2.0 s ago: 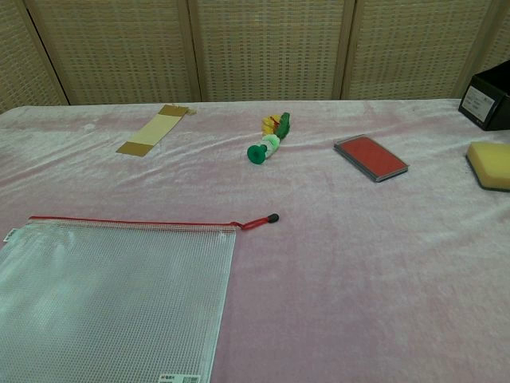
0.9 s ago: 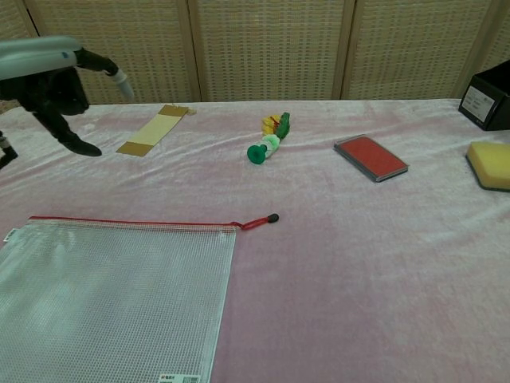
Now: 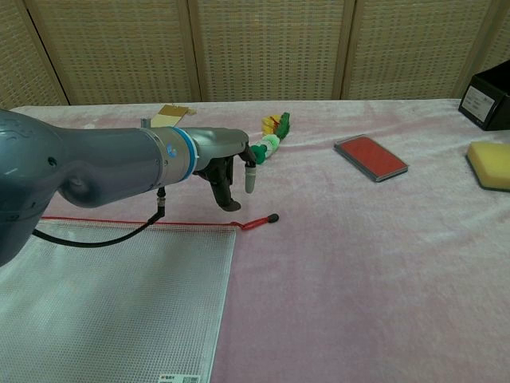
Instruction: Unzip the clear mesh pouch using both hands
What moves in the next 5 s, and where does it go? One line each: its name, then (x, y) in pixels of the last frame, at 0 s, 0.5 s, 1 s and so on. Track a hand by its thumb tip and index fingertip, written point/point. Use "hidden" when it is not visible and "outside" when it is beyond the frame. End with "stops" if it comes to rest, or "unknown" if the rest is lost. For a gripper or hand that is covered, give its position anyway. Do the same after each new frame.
clear mesh pouch with red zipper: (102, 300) (102, 300) (102, 300) (102, 300) (102, 300) (102, 300) (104, 298) (127, 283) (158, 265) (182, 248) (200, 243)
left robot hand: (239, 207)/(249, 191) (249, 222)/(256, 210) (249, 228)/(256, 217) (247, 229)/(254, 221) (247, 229)/(252, 223) (248, 221)/(252, 216) (250, 196)/(253, 192) (252, 149)/(254, 145) (261, 111)/(262, 106) (280, 87)/(282, 82) (296, 83)/(297, 78)
right robot hand: outside outside outside outside outside outside outside outside (508, 162)/(480, 125) (398, 174)/(369, 143) (328, 170)/(320, 147)

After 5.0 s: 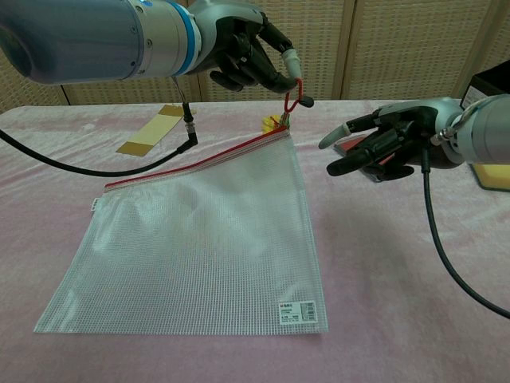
clear mesh pouch with red zipper: (200, 243) (210, 240) (214, 239) (222, 238) (222, 235) (237, 218) (260, 197) (280, 172) (304, 135) (310, 119) (314, 109)
left robot hand: (296, 83)/(297, 78) (306, 80)/(308, 76) (308, 78)/(310, 73) (313, 80)/(315, 76) (314, 84)/(316, 79) (280, 87)/(282, 82) (255, 91)/(257, 86) (232, 90)/(234, 85) (187, 80)/(190, 74) (153, 71)/(155, 66) (137, 66)/(139, 60)
right robot hand: (328, 170)/(320, 147) (300, 155)/(301, 140) (290, 148)/(299, 134) (297, 144)/(302, 133) (298, 137)/(302, 130) (308, 119)/(313, 113) (317, 87)/(323, 81) (337, 56)/(343, 53) (380, 24)/(387, 20) (402, 12)/(408, 7) (413, 4)/(419, 0)

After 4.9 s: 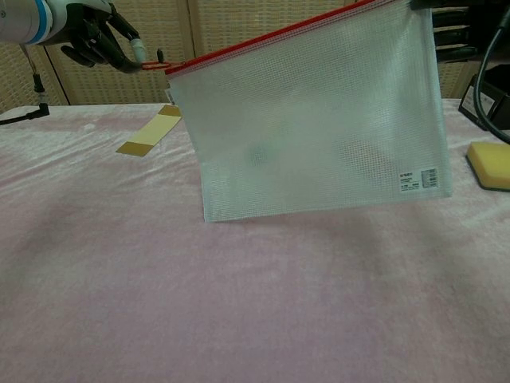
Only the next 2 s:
clear mesh pouch with red zipper: (315, 111) (311, 102) (314, 104) (315, 142) (316, 167)
left robot hand: (140, 67)/(143, 61) (124, 60)/(127, 54) (127, 64)/(129, 59) (122, 63)/(125, 26) outside
right robot hand: (411, 4)/(417, 0) (420, 2)/(426, 0) (423, 4)/(428, 1) (430, 21)/(442, 0) outside

